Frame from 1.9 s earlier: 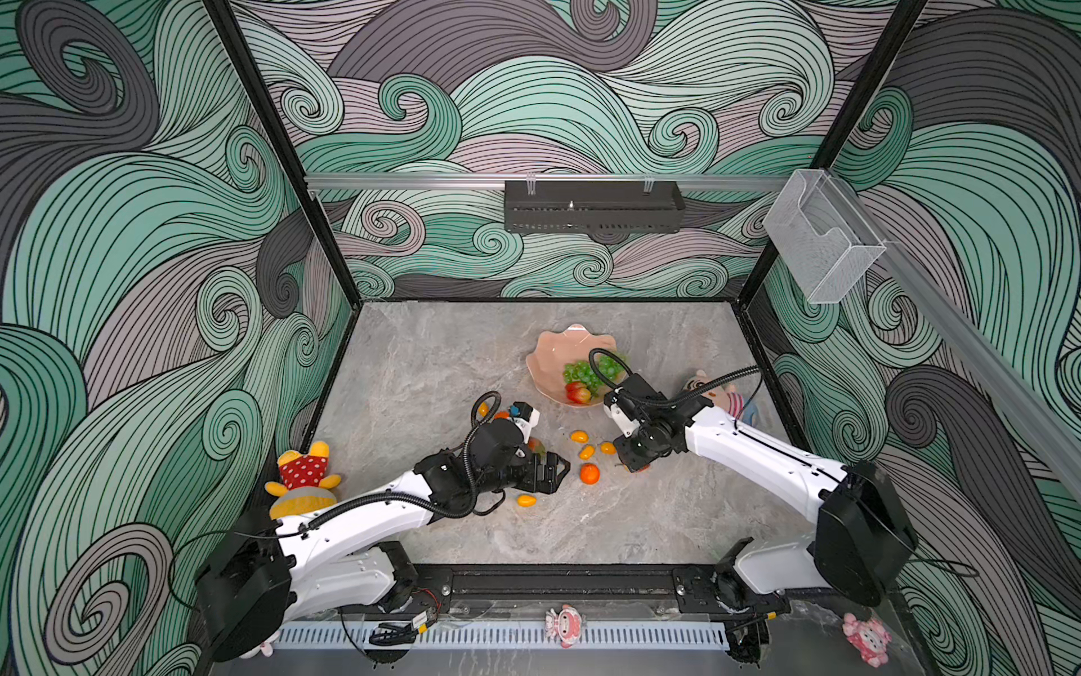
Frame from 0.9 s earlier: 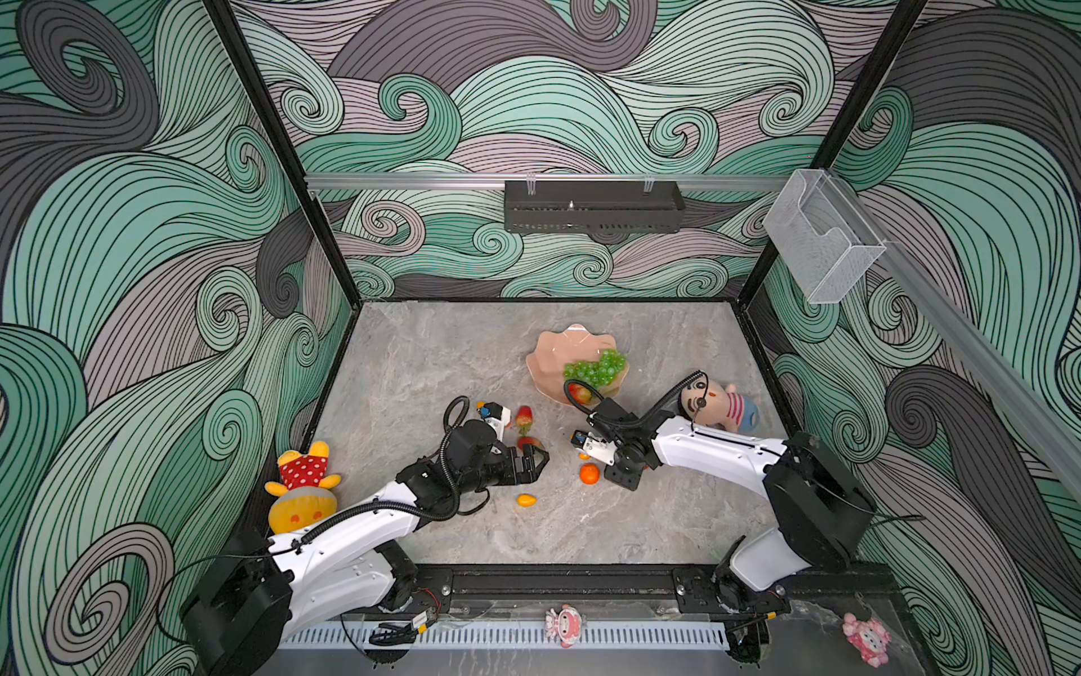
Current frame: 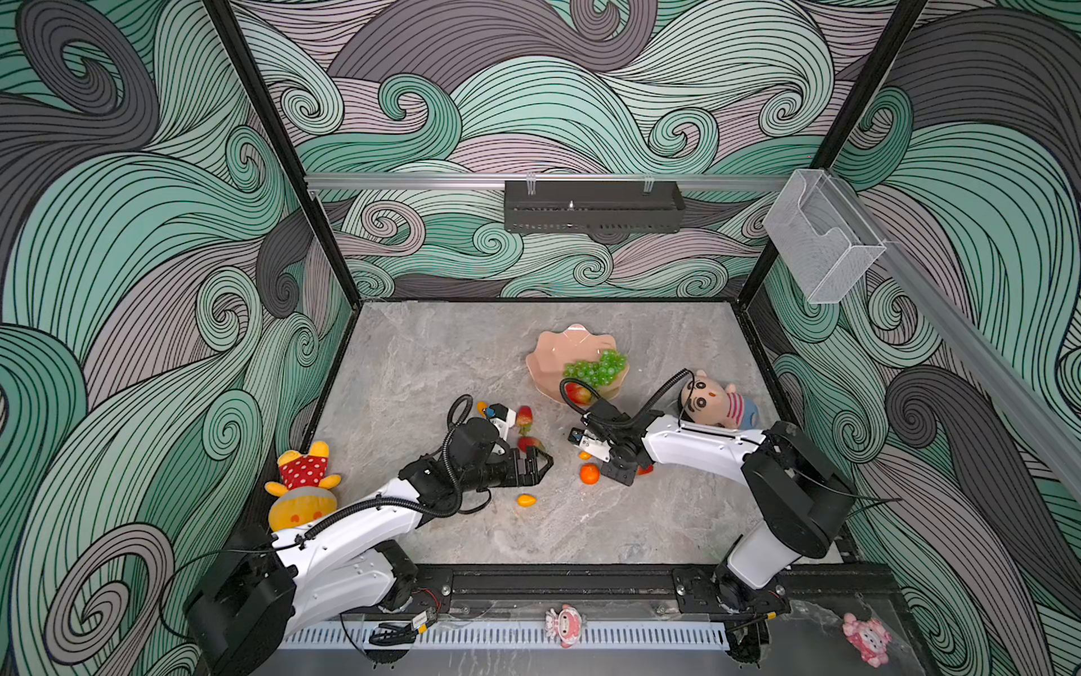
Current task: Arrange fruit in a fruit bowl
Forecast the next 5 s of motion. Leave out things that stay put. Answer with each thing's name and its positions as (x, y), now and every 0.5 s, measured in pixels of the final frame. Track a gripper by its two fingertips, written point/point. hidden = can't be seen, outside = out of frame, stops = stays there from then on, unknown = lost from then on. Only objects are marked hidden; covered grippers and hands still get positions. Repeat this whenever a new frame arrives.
red strawberry: (642, 466) hidden (630, 424) (618, 409) (601, 393) stops
robot's left gripper: (519, 464)/(552, 462) (527, 446)/(562, 448) (526, 419)/(564, 425) (528, 397)/(566, 400) (525, 394)/(563, 396) (523, 396)/(560, 398) (518, 410)/(556, 413) (506, 435)/(543, 437) (491, 450)/(522, 449) (469, 460)/(500, 451) (469, 458)/(498, 446)
robot's right gripper: (618, 464)/(618, 463) (619, 452)/(619, 452) (624, 417)/(624, 417) (615, 382)/(615, 382) (600, 368)/(600, 368) (598, 370)/(602, 370) (614, 365)/(624, 365) (628, 409)/(638, 409) (588, 453)/(598, 449) (545, 467)/(556, 458) (537, 459)/(548, 449)

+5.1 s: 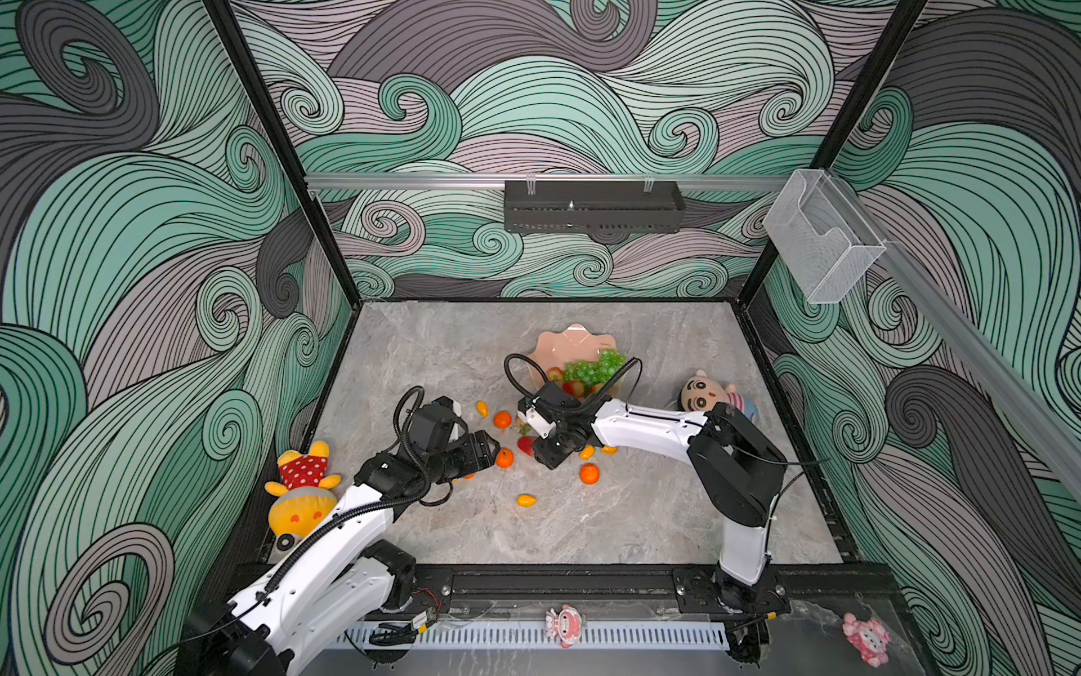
red strawberry with green top: (532, 448) (532, 448) (530, 448) (556, 439) (587, 417) hidden hidden (562, 390) stops
robot's left gripper: (470, 458)/(499, 446) (473, 457)/(502, 445) (475, 457)/(503, 447) (492, 451)/(519, 443) (513, 417)/(541, 412) (530, 388)/(559, 385) (529, 385)/(557, 382) (526, 389)/(554, 386) (507, 401)/(537, 399) (485, 435)/(515, 431) (471, 446)/(502, 438)
robot's right gripper: (537, 459)/(549, 449) (538, 463)/(545, 456) (542, 461)/(542, 461) (567, 465)/(567, 465) (600, 440)/(600, 440) (600, 403)/(600, 403) (577, 397)/(577, 397) (575, 400)/(579, 398) (594, 402)/(601, 398) (587, 446)/(594, 441) (544, 464)/(553, 457)

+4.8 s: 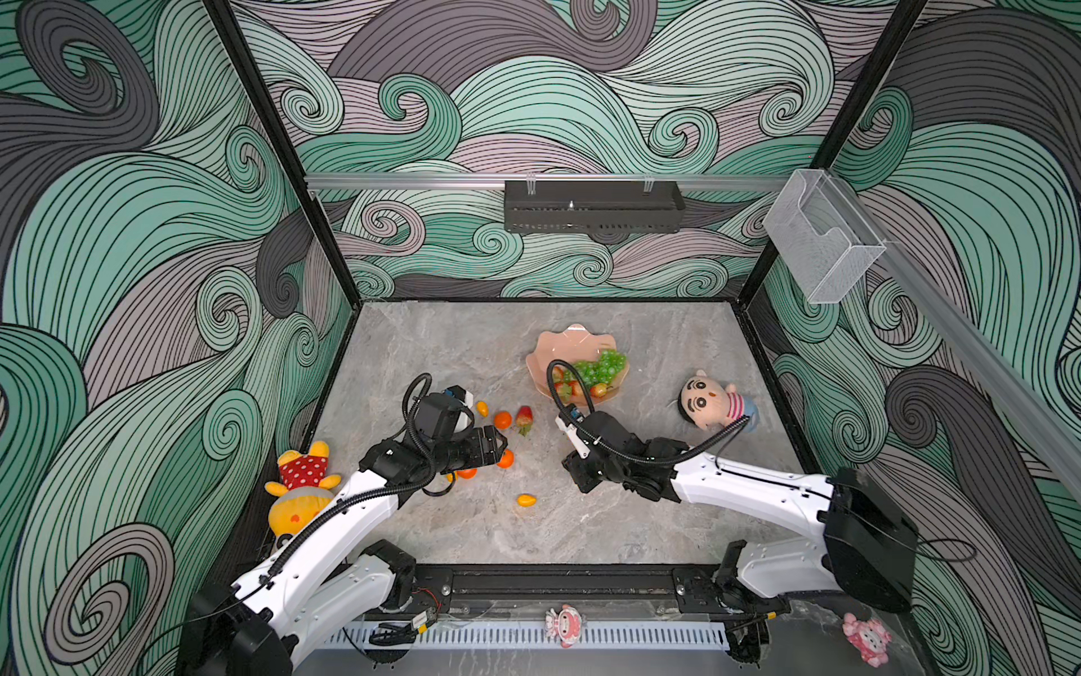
red strawberry with green top: (524, 419) hidden hidden hidden hidden hidden hidden (551, 431) (563, 427) (586, 404) (588, 396)
robot's left gripper: (475, 449)/(507, 442) (461, 444)/(493, 434) (450, 441)/(480, 427) (449, 440)/(477, 424) (449, 440)/(478, 425) (454, 442)/(482, 426) (458, 442)/(485, 427) (462, 452)/(489, 439) (481, 453)/(508, 444) (504, 426)/(532, 419) (519, 405)/(547, 400)
robot's right gripper: (563, 464)/(572, 458) (526, 444)/(536, 439) (516, 436)/(533, 430) (518, 436)/(534, 431) (523, 436)/(532, 434) (529, 437)/(531, 436) (537, 437)/(537, 437) (551, 454)/(551, 454) (568, 451)/(568, 451) (594, 423)/(594, 423) (600, 404)/(600, 404)

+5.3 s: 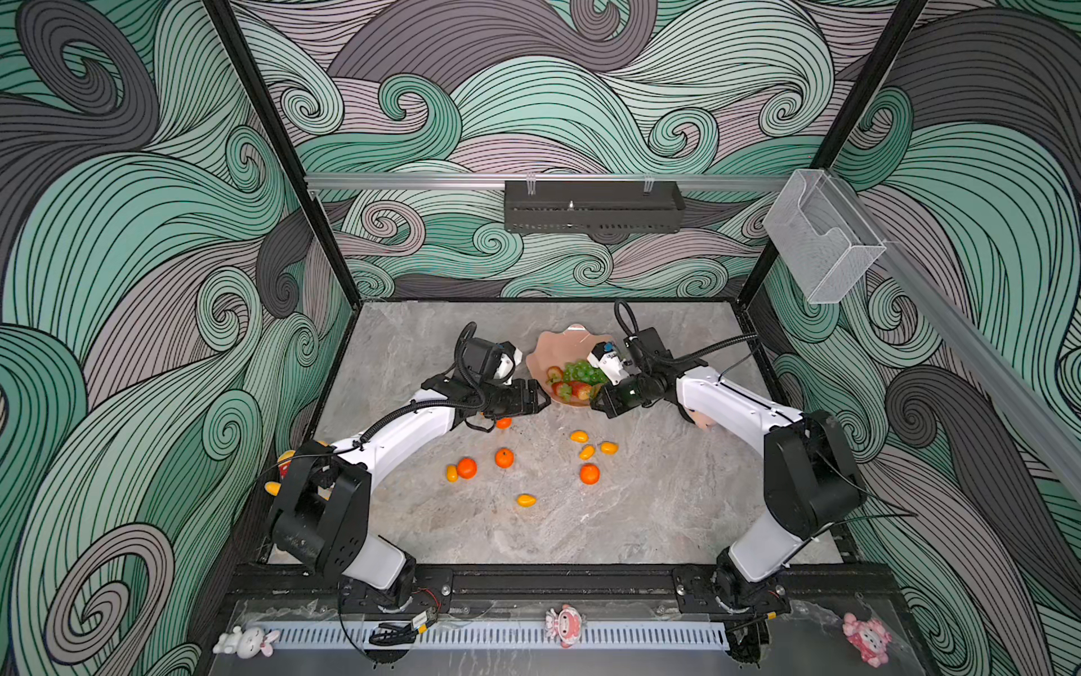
robot's left gripper: (523, 406)/(550, 401) (523, 407)/(550, 402) (517, 405)/(546, 401) (509, 442)/(540, 441) (520, 470)/(552, 472) (518, 474)/(550, 473) (513, 471)/(546, 470) (512, 471)/(546, 469) (510, 468)/(544, 466) (511, 467)/(546, 468) (519, 441)/(555, 444)
robot's right gripper: (592, 406)/(592, 406) (590, 408)/(590, 407) (595, 402)/(601, 400) (609, 435)/(617, 433) (607, 475)/(619, 471) (591, 490)/(613, 481) (575, 477)/(596, 468) (577, 480)/(595, 471) (578, 479)/(593, 472) (591, 481)/(606, 474) (602, 464)/(617, 458)

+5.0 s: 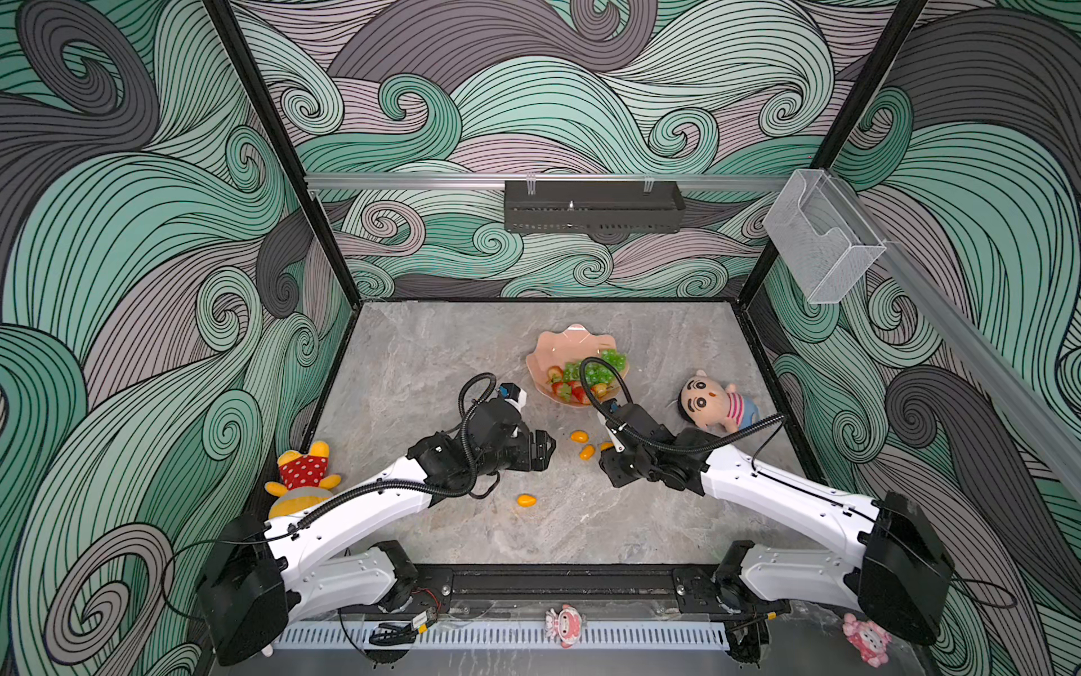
robot's left gripper: (519, 441)/(555, 444) (518, 411)/(553, 411) (514, 388)/(548, 385) (510, 372)/(542, 366) (528, 361)/(556, 357) (525, 364)/(553, 359) (523, 368)/(552, 363) (523, 368)/(552, 364) (522, 371)/(550, 366) (518, 368)/(548, 364) (487, 385)/(519, 379)
robot's right gripper: (602, 464)/(617, 458) (603, 427)/(618, 422) (594, 392)/(608, 388) (568, 369)/(581, 366) (572, 345)/(584, 342) (575, 353)/(588, 351) (574, 351)/(589, 347) (575, 352)/(589, 349) (574, 359)/(591, 355) (572, 349)/(593, 344) (574, 340)/(596, 333)

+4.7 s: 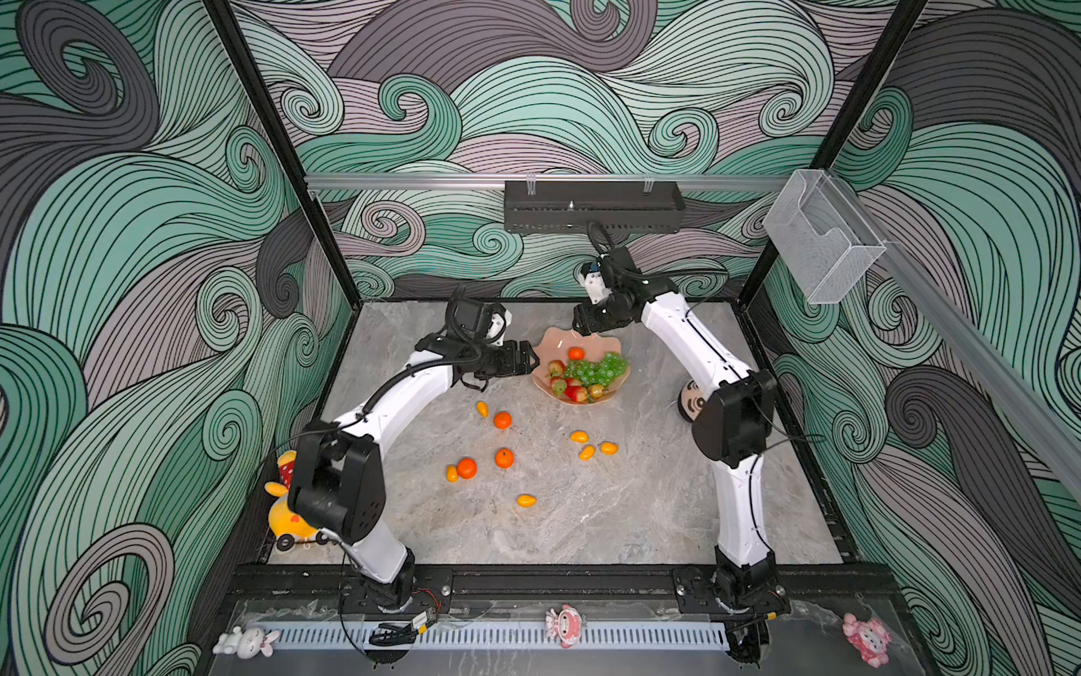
round orange tangerine: (503, 458) (503, 458) (503, 458) hidden hidden hidden hidden (512, 456) (527, 452) (544, 448) hidden
robot's left gripper: (508, 367)/(539, 362) (474, 404)/(507, 396) (452, 442)/(485, 430) (436, 449)/(469, 432) (435, 449)/(467, 432) (435, 454)/(468, 436) (437, 456)/(469, 438) (442, 453)/(473, 437) (459, 457)/(489, 441) (474, 450)/(504, 438) (493, 414)/(524, 405)
robot's right gripper: (574, 326)/(596, 321) (565, 380)/(586, 371) (516, 441)/(538, 425) (496, 461)/(518, 444) (493, 465)/(512, 450) (495, 467)/(511, 455) (498, 467)/(511, 457) (503, 462)/(516, 452) (521, 464)/(536, 455) (539, 453)/(554, 444) (582, 418)/(597, 412)

